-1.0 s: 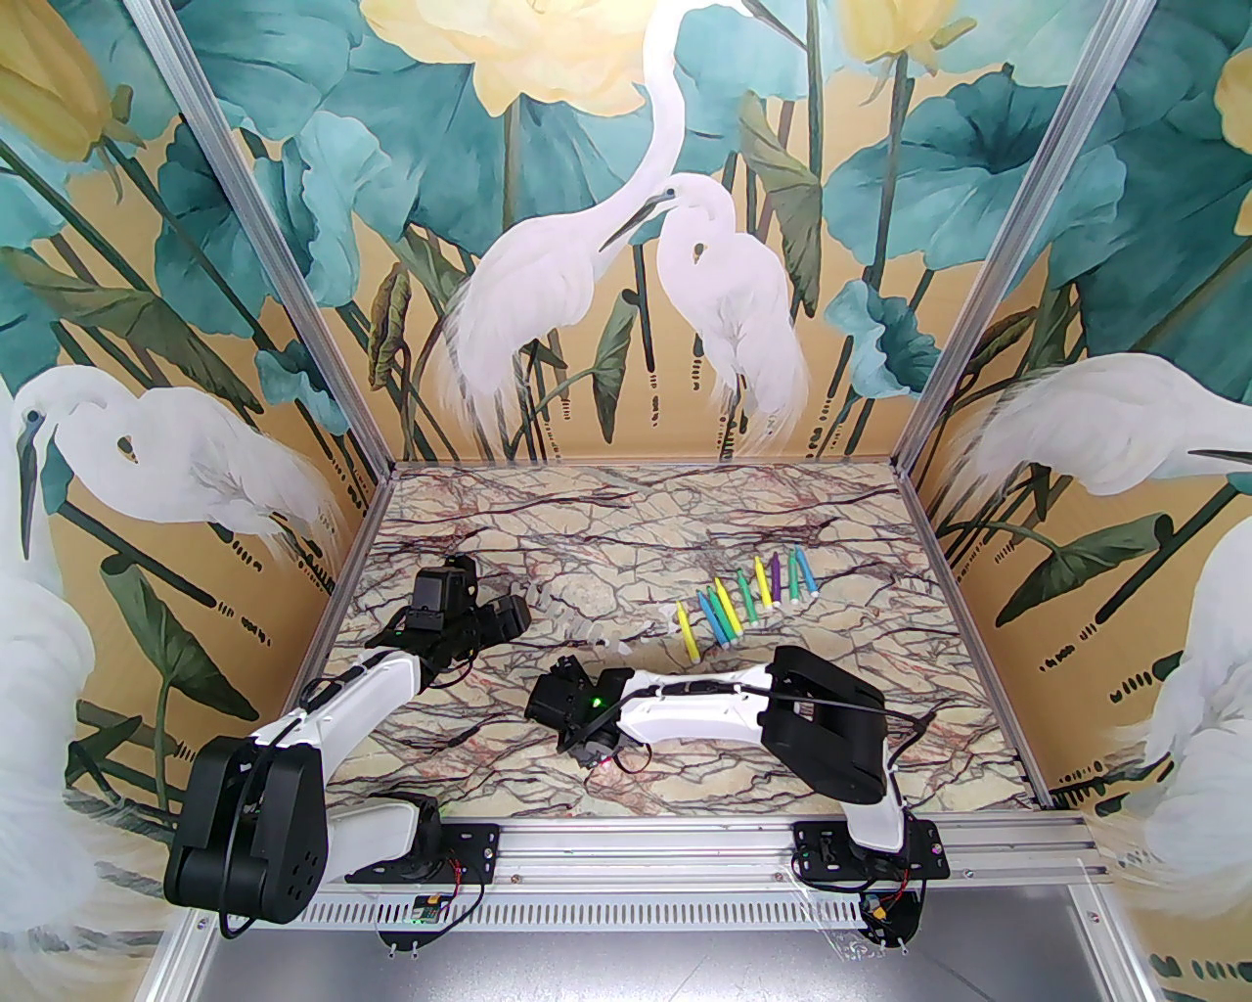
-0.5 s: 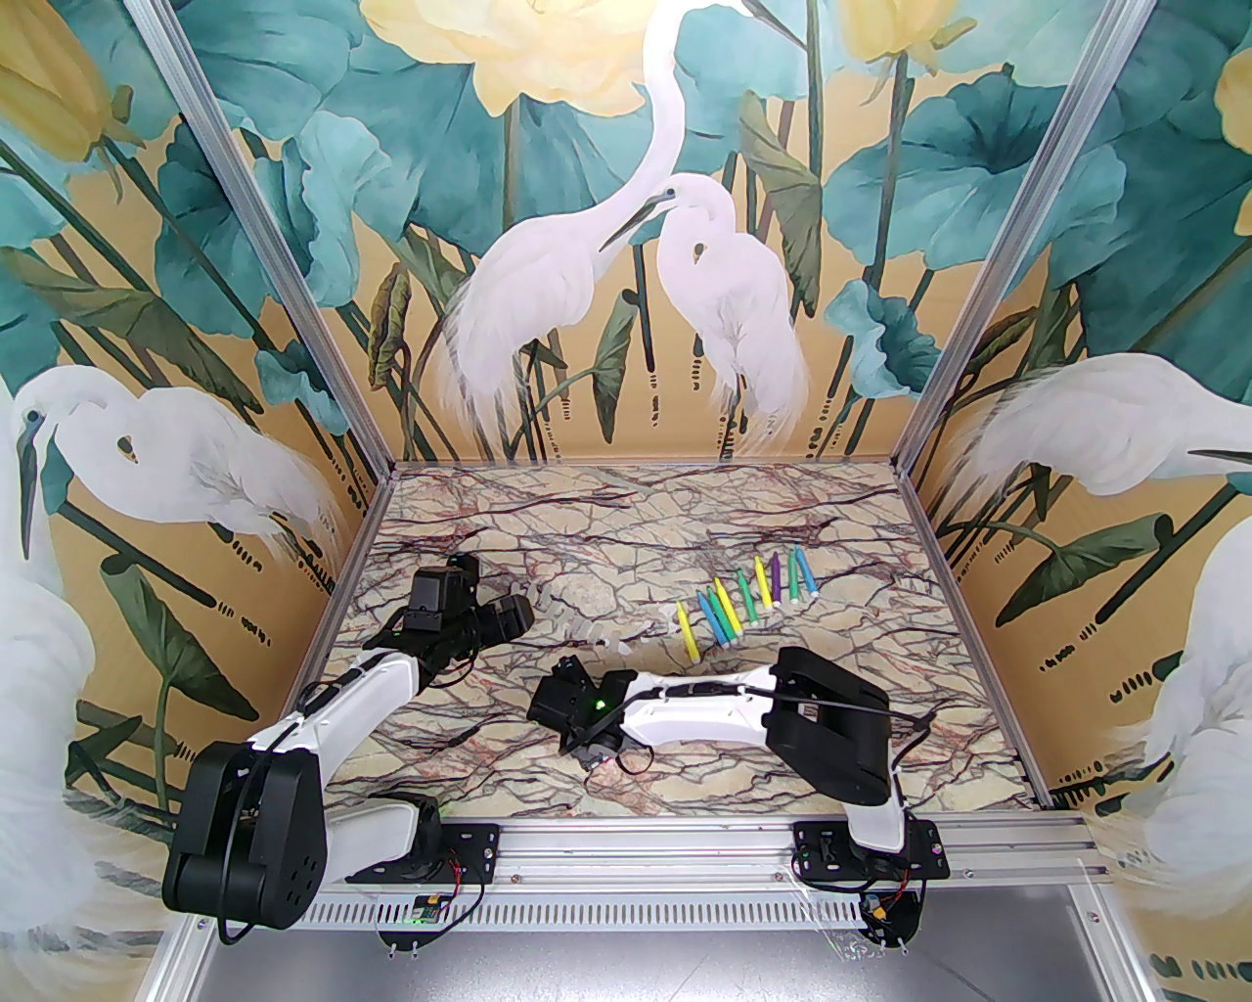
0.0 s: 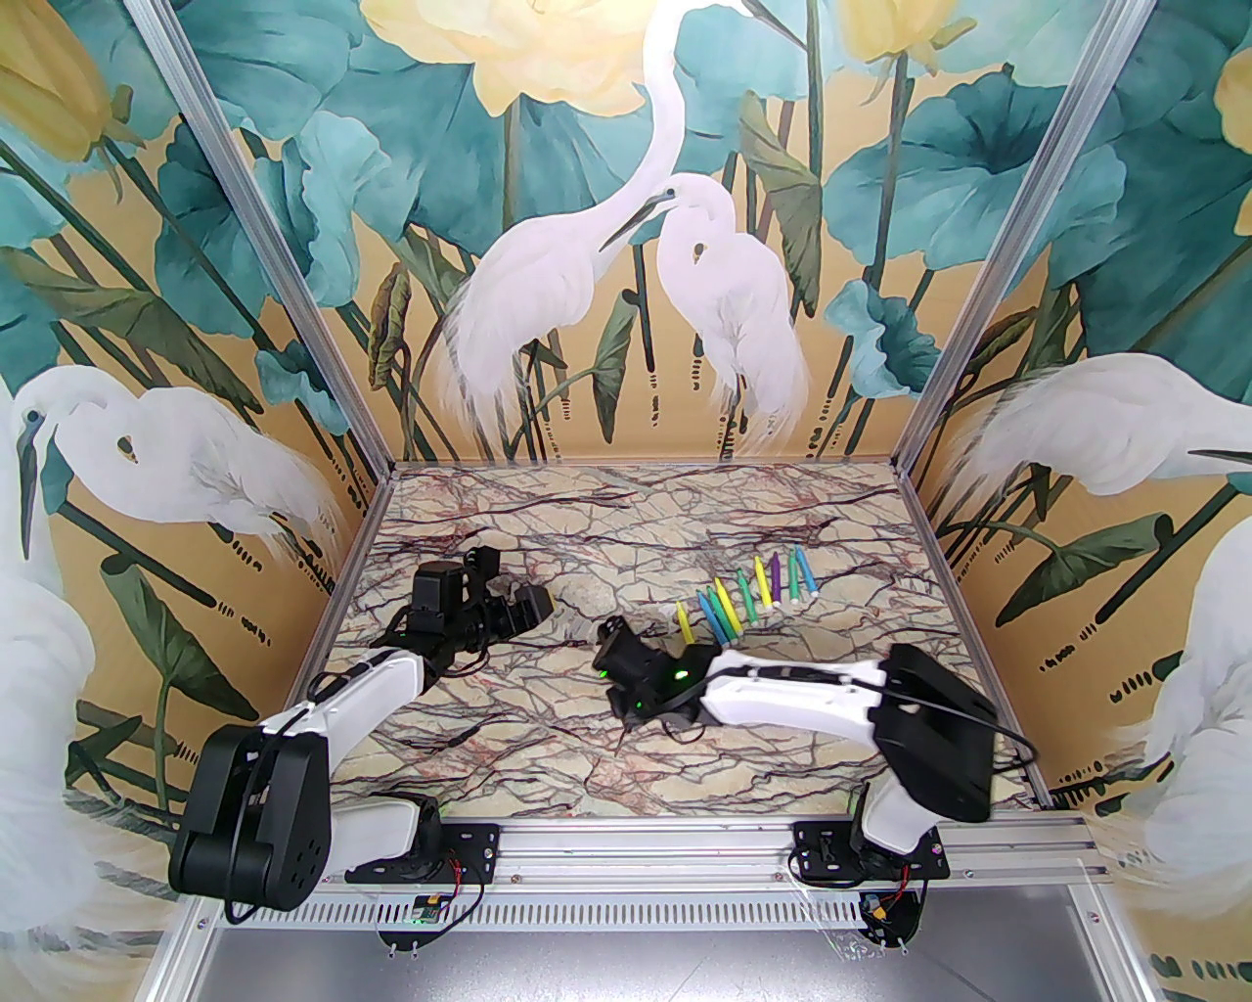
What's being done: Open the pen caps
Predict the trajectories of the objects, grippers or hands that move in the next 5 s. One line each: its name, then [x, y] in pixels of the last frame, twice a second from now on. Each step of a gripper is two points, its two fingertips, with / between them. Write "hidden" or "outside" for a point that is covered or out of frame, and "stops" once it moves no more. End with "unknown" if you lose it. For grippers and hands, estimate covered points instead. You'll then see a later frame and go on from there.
pink highlighter: hidden [606, 656] [610, 649] [614, 642] [615, 640] [617, 636] [618, 628] [621, 628] [627, 638] [649, 640] [675, 640]
clear pen cap: hidden [595, 630] [599, 624] [603, 618] [604, 616] [605, 613] [606, 605] [608, 603] [615, 593] hidden hidden
left gripper: [516, 585]/[546, 615] [567, 587]/[588, 611] [587, 590]/[601, 614] [597, 594]/[605, 617] [601, 600]/[606, 618] [603, 607]/[607, 615] [604, 599]/[608, 607] [608, 596]/[610, 603] [616, 584]/[618, 592] [617, 595]/[619, 602] [615, 611]/[618, 619]
right gripper: [610, 685]/[618, 681] [605, 667]/[615, 663] [608, 659]/[618, 655] [612, 653]/[622, 649] [612, 649]/[622, 646] [613, 646]/[623, 642] [616, 638]/[626, 634] [619, 638]/[629, 634] [626, 652]/[636, 648] [647, 650]/[657, 646] [670, 643]/[680, 639]

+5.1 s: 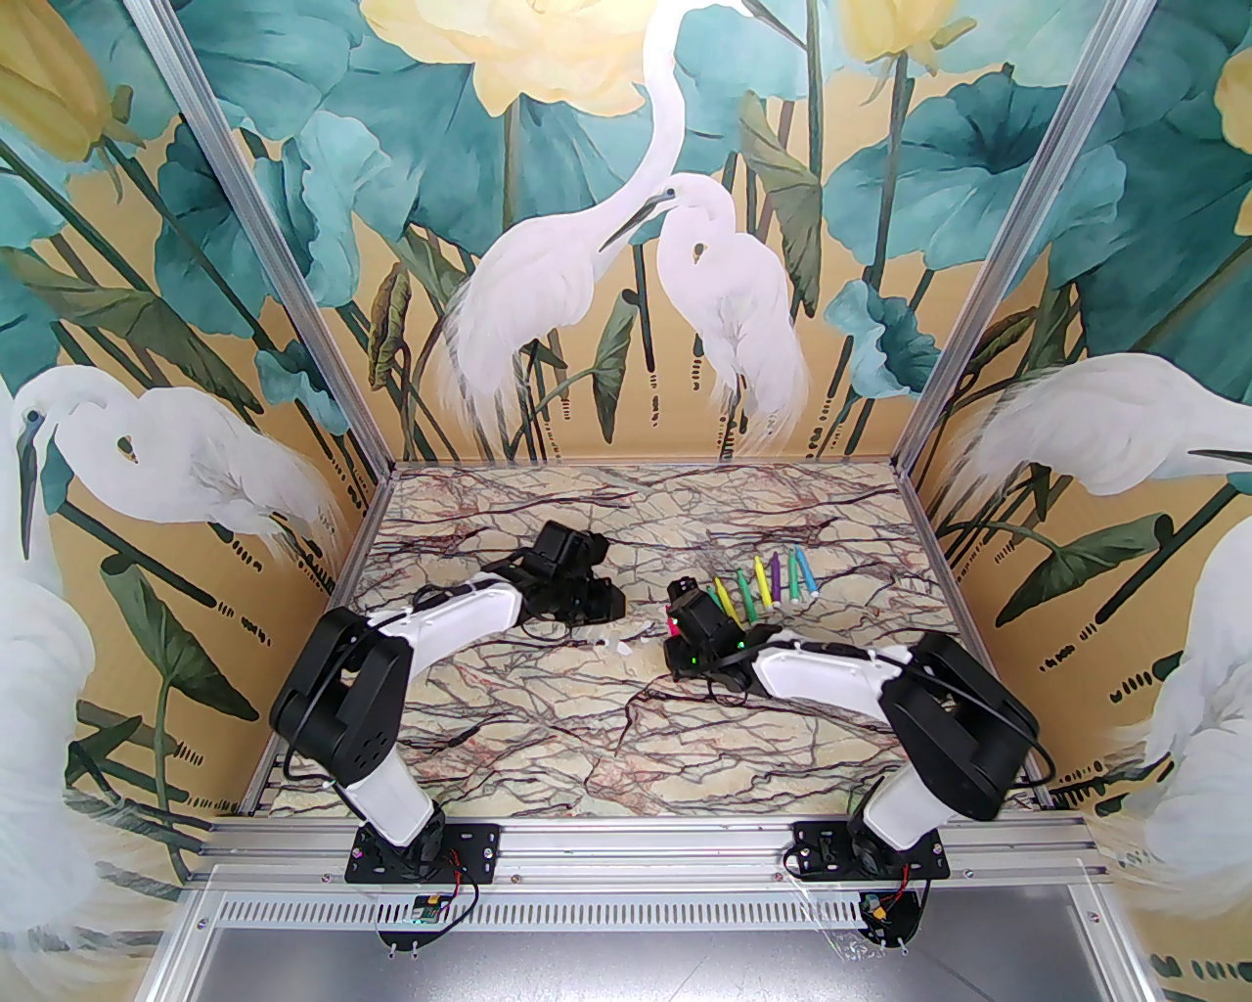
left gripper: [614, 615]/[618, 622] [620, 626]/[624, 633] [625, 634]/[628, 642] [628, 626]/[629, 640] [596, 620]/[603, 639] [540, 616]/[558, 638] [514, 618]/[538, 638] [497, 611]/[528, 630] [460, 605]/[505, 622] [439, 575]/[495, 587] [426, 559]/[488, 568]
right gripper: [675, 642]/[685, 638] [677, 640]/[687, 636] [679, 638]/[689, 634] [680, 637]/[690, 633] [676, 635]/[686, 631] [669, 634]/[679, 630] [667, 638]/[683, 630] [673, 622]/[694, 607] [763, 601]/[800, 583] [816, 586]/[880, 590] [819, 573]/[890, 582]

